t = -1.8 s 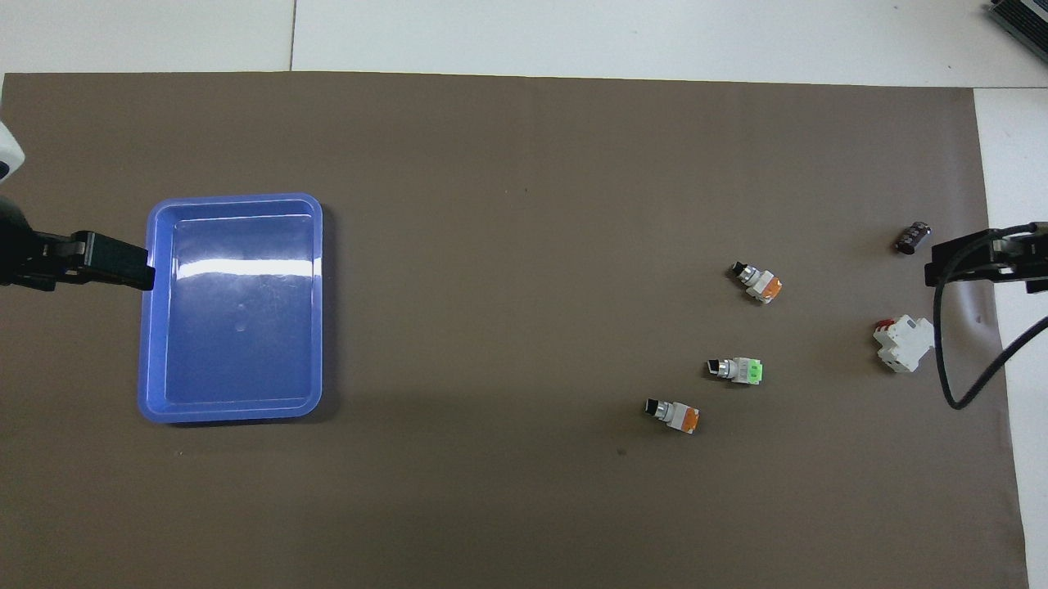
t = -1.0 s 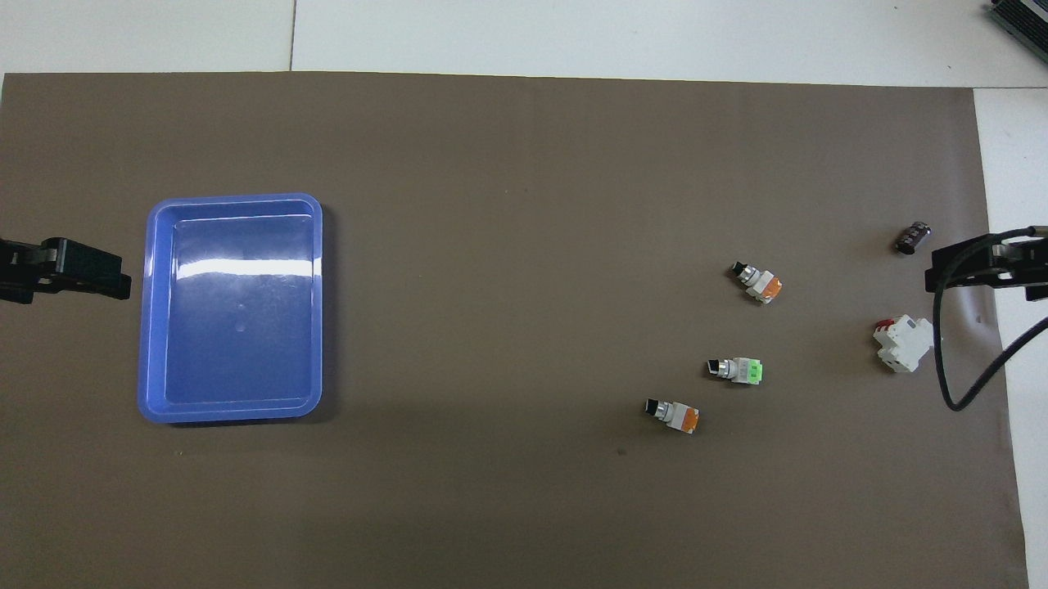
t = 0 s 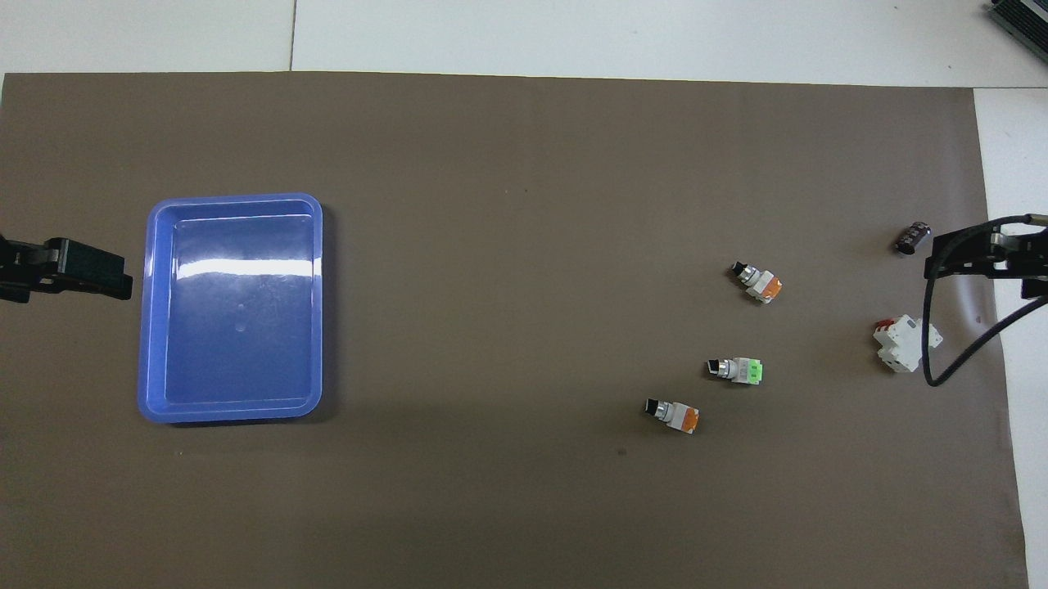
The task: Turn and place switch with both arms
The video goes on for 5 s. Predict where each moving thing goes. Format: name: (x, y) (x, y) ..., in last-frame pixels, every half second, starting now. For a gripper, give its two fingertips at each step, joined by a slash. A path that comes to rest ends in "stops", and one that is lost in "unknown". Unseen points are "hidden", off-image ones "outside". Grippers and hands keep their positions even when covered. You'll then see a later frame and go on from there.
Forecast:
white and orange switch with black knob: (673, 416) (673, 416) (673, 416) (673, 416) (673, 416) (673, 416) (673, 416) (673, 416) (673, 416) (657, 418) (597, 387)
robot's right gripper: (1022, 288)/(931, 268) (909, 331)/(851, 278) (769, 386)/(744, 320) (682, 419)/(677, 356) (682, 440)/(680, 381) (676, 447)/(675, 389) (673, 442)/(671, 398) (674, 442)/(672, 398) (678, 439)/(676, 397) (664, 437)/(658, 411) (603, 395)/(600, 365)

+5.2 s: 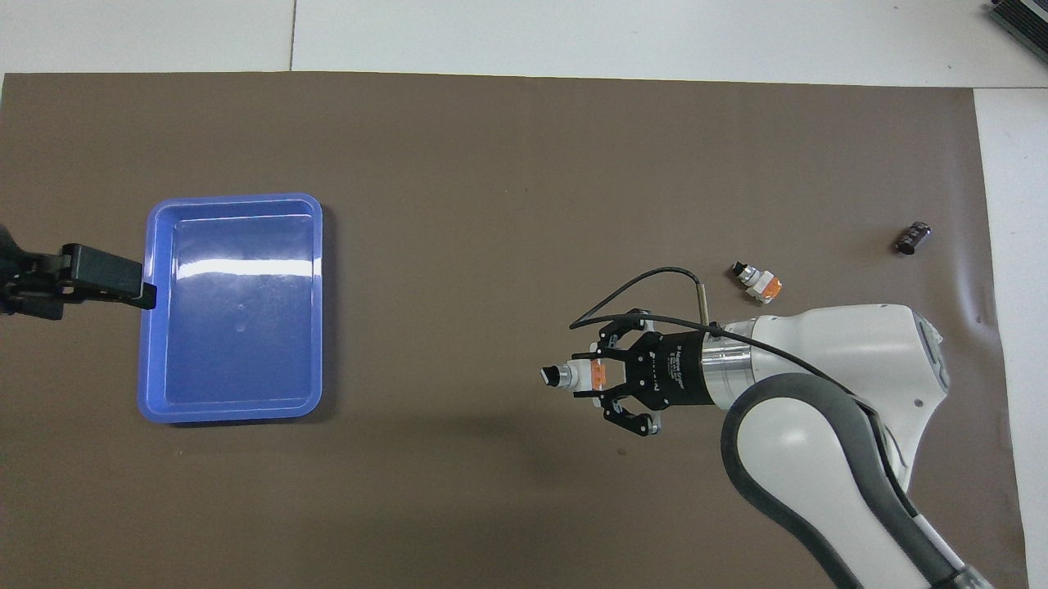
white and orange switch with black knob: (575, 375) (508, 344) (454, 327) (424, 339) (426, 336) stops
robot's left gripper: (146, 296)/(58, 307) (218, 279)/(155, 319) (314, 305)/(281, 336) (413, 310)/(387, 337) (394, 322)/(372, 346) (390, 323)/(369, 345) (394, 315)/(379, 333) (395, 322)/(384, 335) (394, 325)/(389, 331) stops
robot's right gripper: (576, 391)/(574, 360) (508, 366)/(510, 330) (453, 349)/(458, 312) (421, 359)/(427, 321) stops

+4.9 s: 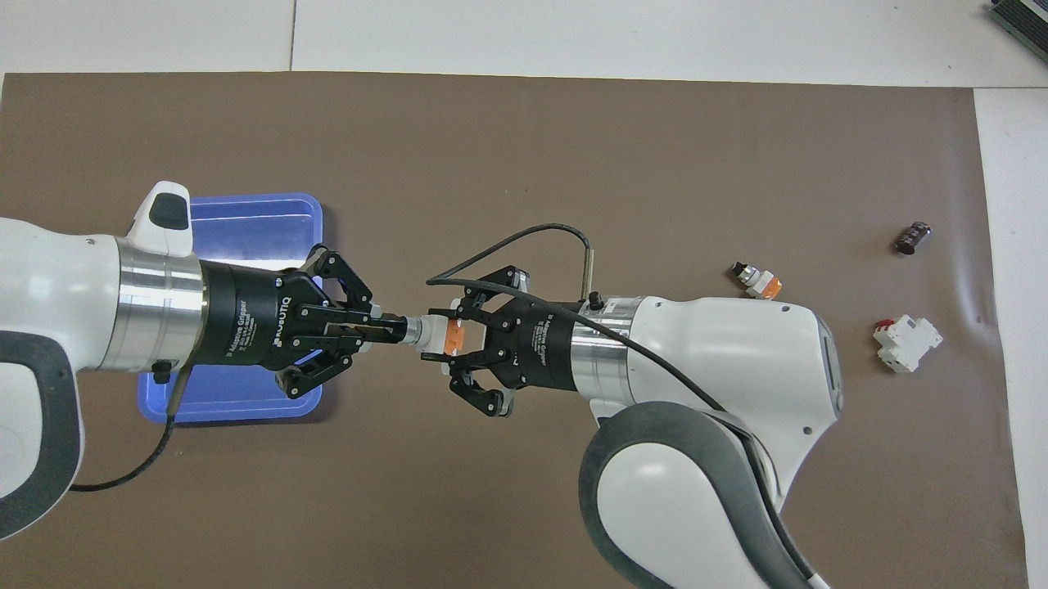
white and orange switch with black knob: (431, 334) (440, 321) (440, 321) (439, 321) (438, 316) (436, 314) (418, 333) (389, 363) (322, 370) (278, 371) (272, 377)
robot's left gripper: (395, 321)/(393, 331) (405, 307)/(405, 317) (403, 307)/(406, 316) (401, 308)/(405, 315) (404, 310)/(408, 318) (400, 303)/(404, 310) (390, 315)/(394, 323) (365, 356)/(368, 364) (303, 368)/(305, 375) (248, 360)/(249, 367) (252, 373)/(253, 382)
robot's right gripper: (426, 354)/(432, 317) (436, 342)/(443, 305) (436, 341)/(442, 304) (435, 341)/(441, 305) (435, 342)/(441, 303) (435, 381)/(446, 295) (500, 405)/(488, 317) (609, 388)/(566, 316) (797, 324)/(725, 290) (954, 295)/(866, 276) (1006, 274)/(915, 258)

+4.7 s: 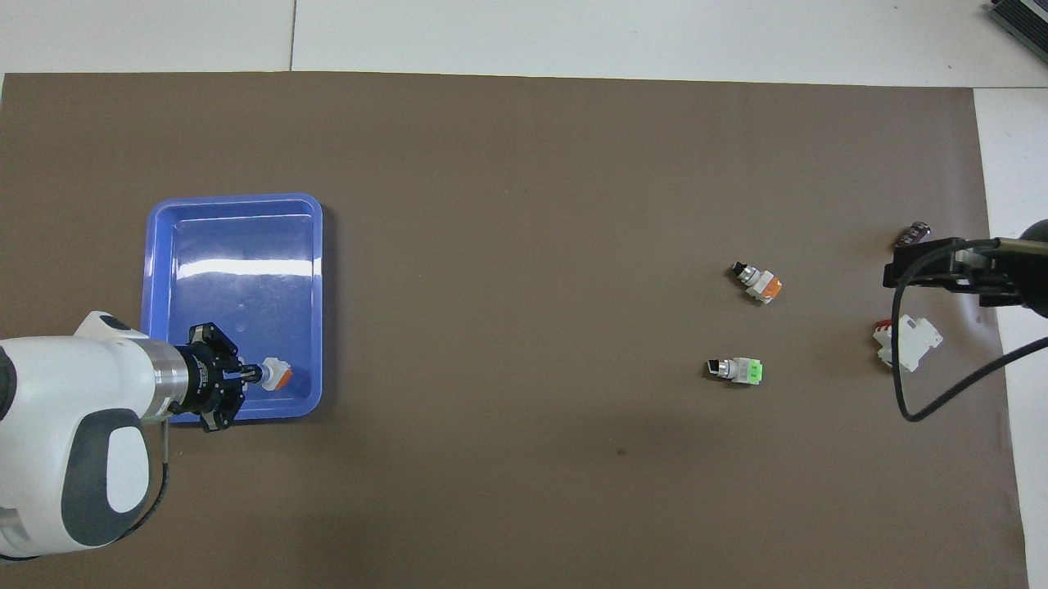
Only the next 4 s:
robot's left gripper: (250, 368)/(251, 375) (251, 370)/(253, 385) (230, 313)/(223, 382) (225, 284)/(173, 338) (144, 260)/(64, 277) (104, 214)/(6, 212) (100, 270)/(1, 264) (99, 285)/(2, 283) (82, 285)/outside
robot's right gripper: (983, 294)/(892, 276) (999, 271)/(908, 259) (1000, 269)/(905, 258) (1003, 287)/(907, 276) (1004, 287)/(907, 276) (1004, 287)/(908, 276) (1009, 288)/(913, 277) stops

